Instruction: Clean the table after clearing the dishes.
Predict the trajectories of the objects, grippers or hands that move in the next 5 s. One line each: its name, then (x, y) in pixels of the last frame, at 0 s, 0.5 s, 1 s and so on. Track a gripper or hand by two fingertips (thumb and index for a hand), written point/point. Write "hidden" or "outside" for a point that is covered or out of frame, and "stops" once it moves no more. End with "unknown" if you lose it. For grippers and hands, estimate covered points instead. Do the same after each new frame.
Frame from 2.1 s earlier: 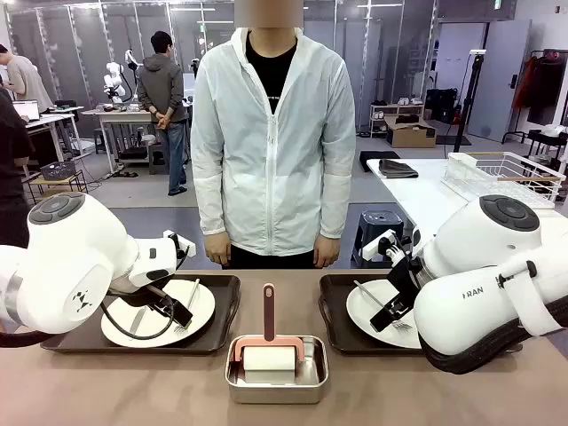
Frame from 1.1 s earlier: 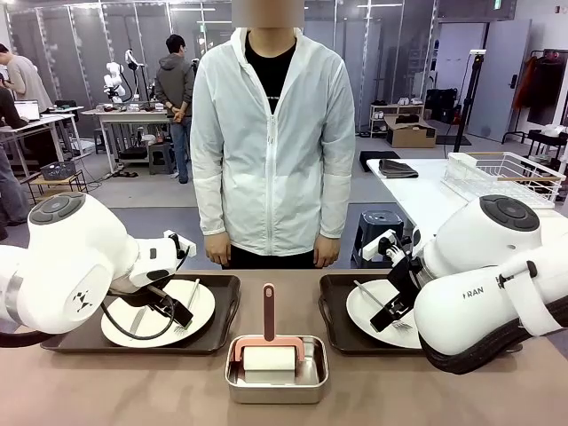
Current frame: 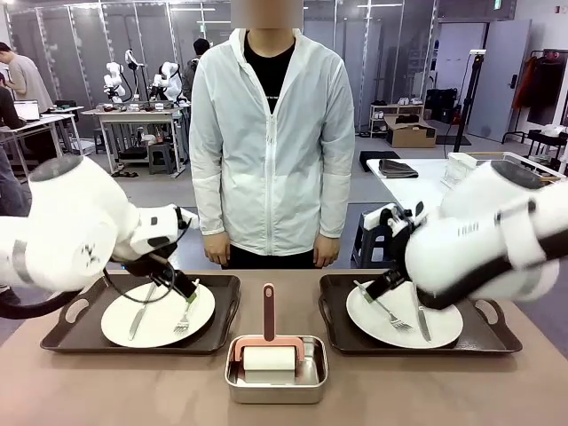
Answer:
hand on the left: (228, 260)/(223, 265) (228, 260)/(223, 265) (228, 260)/(223, 265) (229, 260)/(224, 265) (228, 261)/(223, 266) (226, 262)/(221, 267) (224, 262)/(219, 267) (225, 262)/(220, 267) (218, 264)/(213, 270) (214, 266)/(208, 273) (227, 265)/(222, 272)
hand on the right: (314, 263)/(319, 268) (314, 263)/(319, 268) (314, 263)/(319, 268) (314, 263)/(319, 268) (313, 263)/(317, 268) (311, 263)/(316, 268) (310, 263)/(314, 268) (310, 263)/(314, 268) (305, 256)/(309, 262) (302, 252)/(307, 258) (320, 255)/(324, 261)
robot's left gripper: (192, 300)/(165, 283) (167, 262)/(158, 260) (91, 235)/(100, 256) (42, 238)/(51, 265) (53, 239)/(62, 265) (4, 231)/(20, 265) outside outside outside outside outside
robot's right gripper: (399, 282)/(370, 298) (386, 259)/(370, 256) (413, 280)/(411, 261) (457, 297)/(458, 271) (457, 297)/(458, 271) (497, 297)/(501, 270) (533, 307)/(542, 279) (534, 307)/(544, 279) (561, 313)/(566, 285) outside outside

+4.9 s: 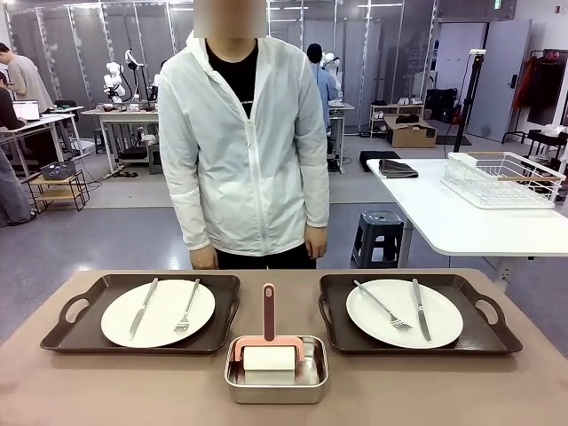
dark brown tray: (420, 313) (420, 313) (420, 313) (397, 296) (394, 259) (413, 218) (426, 193) stops
white plate: (405, 313) (405, 313) (405, 313) (389, 294) (391, 257) (410, 215) (423, 191) (427, 191) stops
silver fork: (384, 307) (384, 307) (384, 307) (370, 291) (376, 256) (402, 215) (418, 190) stops
silver table knife: (422, 311) (422, 311) (422, 311) (403, 289) (398, 253) (410, 215) (419, 192) (423, 190) stops
hand on the left: (217, 266)/(211, 273) (270, 261)/(264, 269) (308, 277)/(302, 287) (311, 277)/(307, 288) (333, 254)/(331, 265) (384, 222)/(381, 231) (419, 199)/(415, 208) (427, 190)/(424, 199) outside outside outside
hand on the right: (308, 254)/(312, 259) (366, 260)/(372, 267) (431, 277)/(444, 279) (421, 262)/(435, 262) outside outside outside outside outside outside outside
robot's right gripper: outside outside outside outside outside outside (547, 235)/(540, 221) (452, 198)/(446, 204) (378, 233)/(379, 249) (370, 236)/(371, 252) (366, 229)/(367, 245)

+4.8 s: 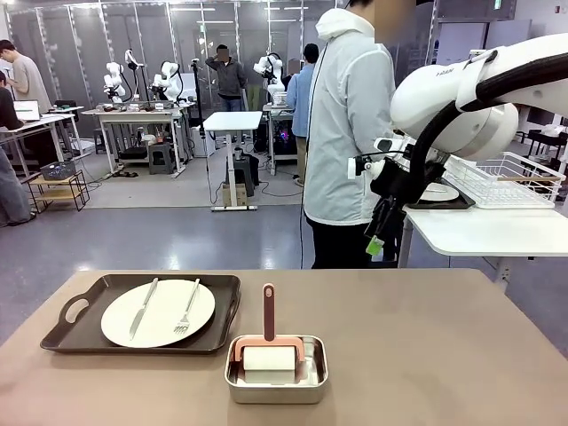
hand on the left: outside (422, 139)/(423, 146) (433, 144)/(433, 152) outside (430, 184)/(424, 185) (426, 183)/(418, 185) outside outside outside outside outside
robot's right gripper: (370, 237)/(371, 252) (342, 216)/(349, 232) (305, 233)/(308, 246) (283, 253)/(283, 266) (278, 280)/(275, 292) (276, 290)/(271, 301) (272, 290)/(267, 303) (273, 301)/(268, 314) (272, 307)/(269, 318) stops

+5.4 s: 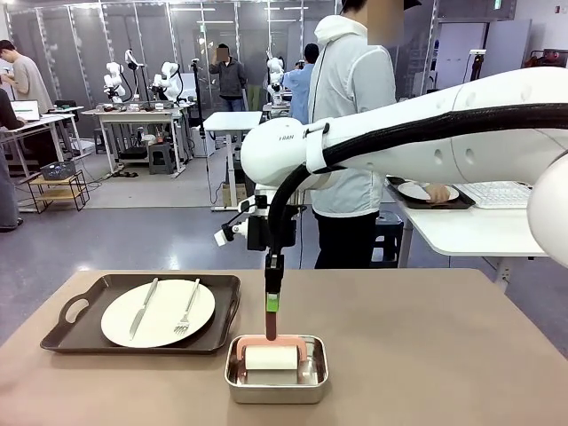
pink lint roller: (272, 337) (293, 306) (313, 306) (354, 317) (373, 304) (376, 298) (376, 298) (377, 293) (372, 284) (362, 291) (362, 306)
white plate: (428, 191) (422, 179) (414, 164) (411, 160) (422, 157) (439, 152) hidden hidden hidden hidden (526, 163)
hand on the left: (428, 191)/(430, 202) (432, 177)/(427, 184) (417, 159)/(413, 168) (422, 158)/(420, 166) (438, 153)/(439, 159) (470, 155)/(469, 161) (505, 142)/(507, 149) (525, 134)/(529, 143) (508, 143)/(511, 152) (440, 177)/(442, 185) (353, 221)/(362, 225)
hand on the right: outside outside outside (410, 148)/(419, 147) (415, 145)/(426, 143) (415, 136)/(426, 132) outside outside outside (396, 149)/(407, 152) (394, 155)/(407, 158)
robot's right gripper: (273, 307)/(272, 310) (298, 275)/(296, 276) (328, 276)/(323, 275) (380, 297)/(374, 293) (404, 281)/(399, 277) (405, 281)/(399, 277) (405, 281)/(399, 277) (405, 281)/(399, 277) (401, 264)/(395, 258) (385, 280)/(379, 274) (380, 293)/(374, 288)

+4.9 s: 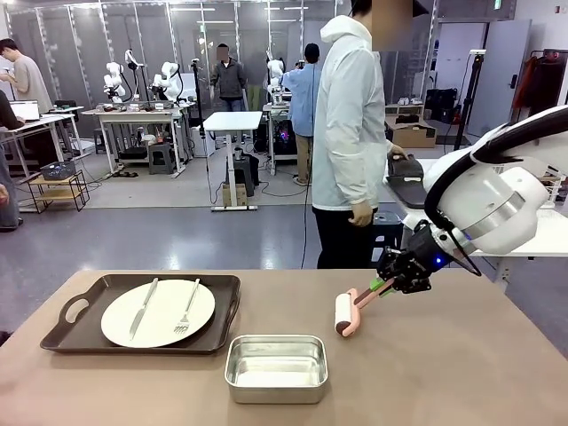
pink lint roller: (357, 305) (384, 308) (415, 311) (459, 313) (490, 304) (493, 270) (484, 260) (488, 259) (488, 259) (487, 258) (417, 223)
hand on the left: (351, 221)/(360, 225) (359, 221)/(368, 224) (365, 221)/(375, 223) (362, 221)/(371, 224) (333, 228)/(341, 232) (285, 242)/(280, 248) (233, 244)/(228, 248) (245, 242)/(241, 247) (251, 246)/(248, 251) (247, 250)/(243, 256) (231, 253)/(227, 258)
hand on the right: (394, 155)/(407, 158) outside outside outside (365, 209)/(365, 214) (347, 219)/(347, 225) (321, 239)/(323, 244) (329, 246)/(332, 251) (333, 250)/(336, 256) (330, 254)/(334, 260) (285, 158)/(287, 152)
robot's right gripper: (380, 292)/(374, 287) (396, 297)/(390, 291) (445, 302)/(440, 295) (488, 299)/(482, 294) (516, 292)/(507, 288) (517, 247)/(508, 245) (506, 238)/(497, 236) (512, 238)/(502, 236) (511, 238)/(502, 235) (510, 236)/(501, 234) (445, 186)/(437, 188)

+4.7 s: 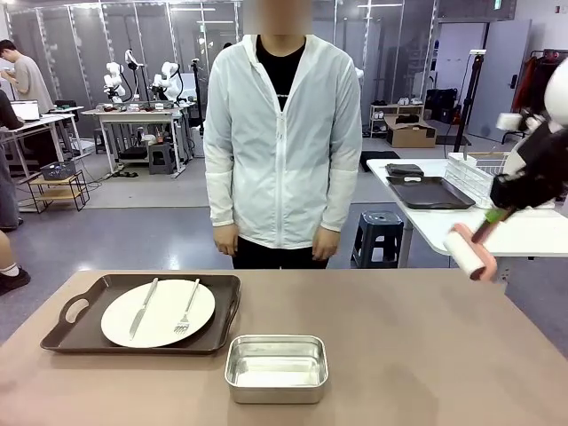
pink lint roller: (477, 241) (377, 211) (310, 245) (298, 263) (286, 281) (274, 299) (270, 317) (272, 332) (274, 338) stops
hand on the right: (313, 256)/(317, 261) (265, 93)/(267, 79) (277, 35)/(280, 20) (289, 107)/(293, 98) (301, 178)/(305, 176) (313, 249)/(317, 255) (318, 252)/(321, 257) stops
robot's right gripper: (499, 220)/(490, 219) (394, 184)/(388, 187) (317, 215)/(315, 221) (319, 215)/(317, 221) (303, 235)/(301, 241) (276, 269)/(274, 275) (269, 286)/(268, 291) (272, 305)/(271, 310) (274, 308)/(274, 313) (275, 309)/(275, 314) (278, 302)/(276, 315)

